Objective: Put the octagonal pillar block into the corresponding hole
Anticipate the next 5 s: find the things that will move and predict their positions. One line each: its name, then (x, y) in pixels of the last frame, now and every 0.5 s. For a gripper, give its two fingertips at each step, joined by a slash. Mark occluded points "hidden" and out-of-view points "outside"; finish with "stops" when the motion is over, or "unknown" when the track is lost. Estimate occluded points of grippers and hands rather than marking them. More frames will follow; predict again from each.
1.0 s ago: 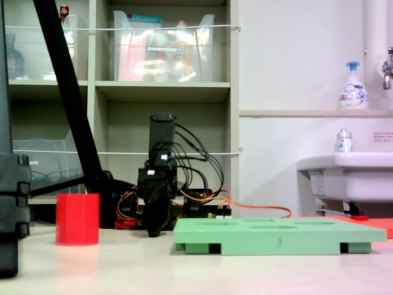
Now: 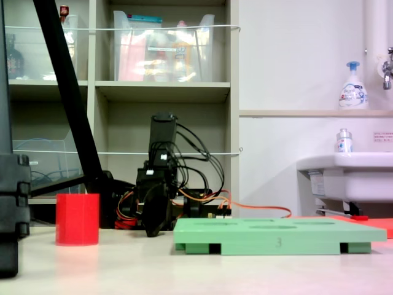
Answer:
red octagonal block: (77, 219) (77, 219) (77, 219) (77, 219) (77, 219) (77, 219) (78, 219) (79, 219) (96, 210) (138, 191) (179, 171)
black robot gripper: (150, 235)/(152, 236) (129, 207)/(147, 215) (109, 180)/(143, 194) (89, 167)/(136, 186) (72, 175)/(126, 197) (54, 184)/(116, 208) (48, 192)/(110, 213) (51, 199)/(107, 215) (70, 196)/(122, 207) (115, 176)/(163, 185) (159, 157)/(204, 163)

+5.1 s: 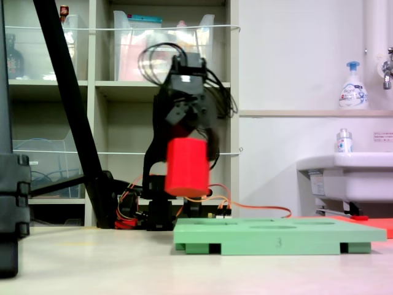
red octagonal block: (187, 167) (222, 187) (248, 199) (261, 197) (271, 198) (273, 201) (273, 204) (272, 207) (271, 214) (271, 222) (271, 222)
black robot gripper: (168, 153)/(212, 159) (199, 175)/(246, 172) (222, 188)/(271, 179) (234, 189)/(283, 174) (244, 194)/(296, 180) (246, 197)/(298, 186) (245, 199)/(298, 191) (245, 201)/(298, 196) (226, 169)/(289, 171) (201, 138)/(266, 148) (172, 148)/(199, 156)

